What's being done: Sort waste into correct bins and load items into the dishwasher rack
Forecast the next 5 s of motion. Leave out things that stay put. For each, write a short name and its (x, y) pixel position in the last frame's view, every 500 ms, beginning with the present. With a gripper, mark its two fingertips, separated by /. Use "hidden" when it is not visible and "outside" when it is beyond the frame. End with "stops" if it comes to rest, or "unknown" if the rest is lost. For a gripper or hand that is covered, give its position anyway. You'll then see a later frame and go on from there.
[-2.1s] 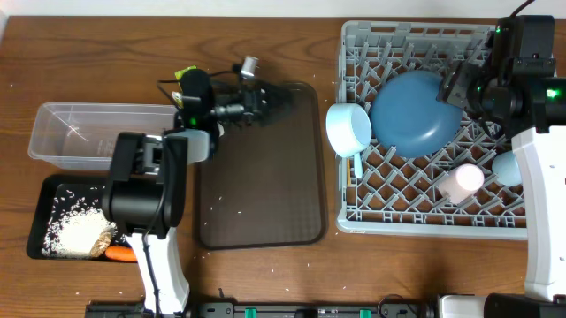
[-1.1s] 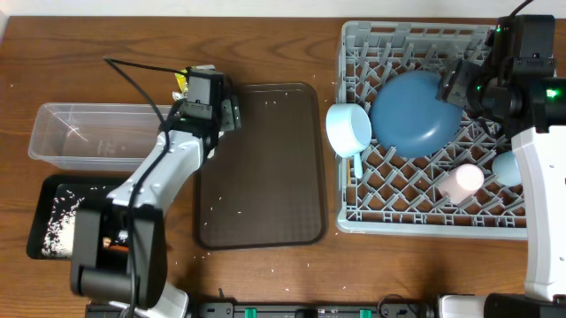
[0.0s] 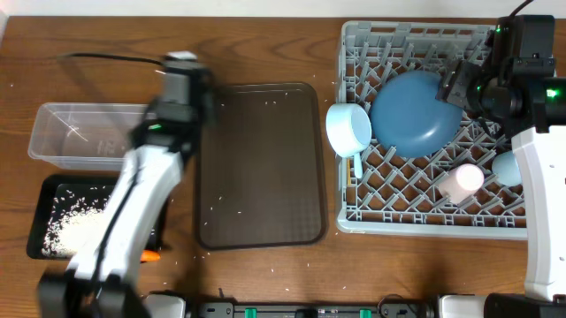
robot's left gripper: (182, 96)/(184, 96) (116, 109)/(157, 94) (187, 80)/(205, 77) (200, 94)/(220, 93) (196, 102)/(214, 102) (197, 104)/(212, 104) (201, 100)/(202, 100) (201, 77)/(206, 77) (197, 95)/(218, 96) (201, 98)/(216, 100) (201, 97)/(209, 98)

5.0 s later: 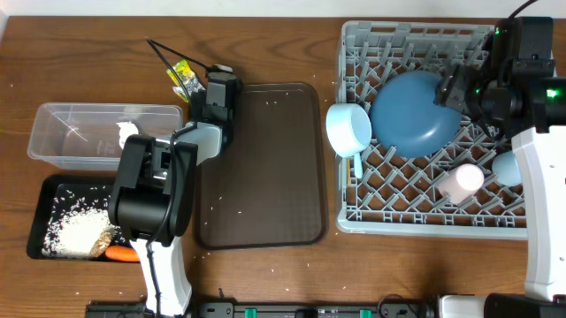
crumpled white tissue: (133, 139) (131, 138) (129, 138) (111, 147) (107, 149) (114, 153) (120, 155) stops
clear plastic bin: (108, 136) (106, 136) (104, 136) (84, 145) (80, 146) (88, 149) (95, 152) stops
robot's left gripper: (201, 97)/(209, 98) (197, 96)/(198, 96) (200, 92)/(201, 92) (159, 98)/(168, 94) (161, 98)/(174, 87) (160, 95)/(176, 84) (157, 83)/(174, 72) (168, 90)/(185, 82) (168, 95)/(183, 88) (174, 94)/(175, 93) (171, 79)/(171, 78)
robot's right gripper: (439, 88)/(474, 102) (439, 90)/(474, 104) (439, 90)/(475, 104) (431, 90)/(468, 104) stops

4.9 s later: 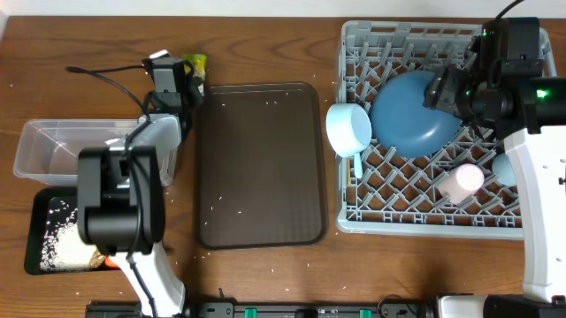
yellow and silver wrapper: (194, 76) (155, 74) (130, 129) (134, 149) (140, 156) stops
robot's left gripper: (175, 85)/(176, 85) (127, 107)/(128, 107) (113, 151)/(115, 148) (76, 156)/(118, 124) (64, 181)/(111, 143) (75, 184)/(122, 148) stops
robot's right gripper: (428, 90)/(465, 103) (428, 89)/(465, 102) (427, 89)/(466, 102) (427, 92)/(465, 104) (421, 102)/(460, 112) (386, 118)/(442, 109) (412, 141)/(475, 129) (414, 167)/(472, 153) (388, 198)/(434, 183) (388, 191)/(435, 176) (388, 191)/(435, 177)

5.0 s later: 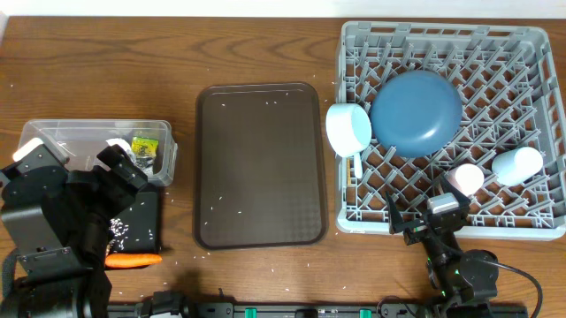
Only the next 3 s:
robot's left gripper: (76, 184)/(123, 149) (98, 137)/(152, 119) (135, 185)/(184, 177) (149, 185)/(194, 178) stops

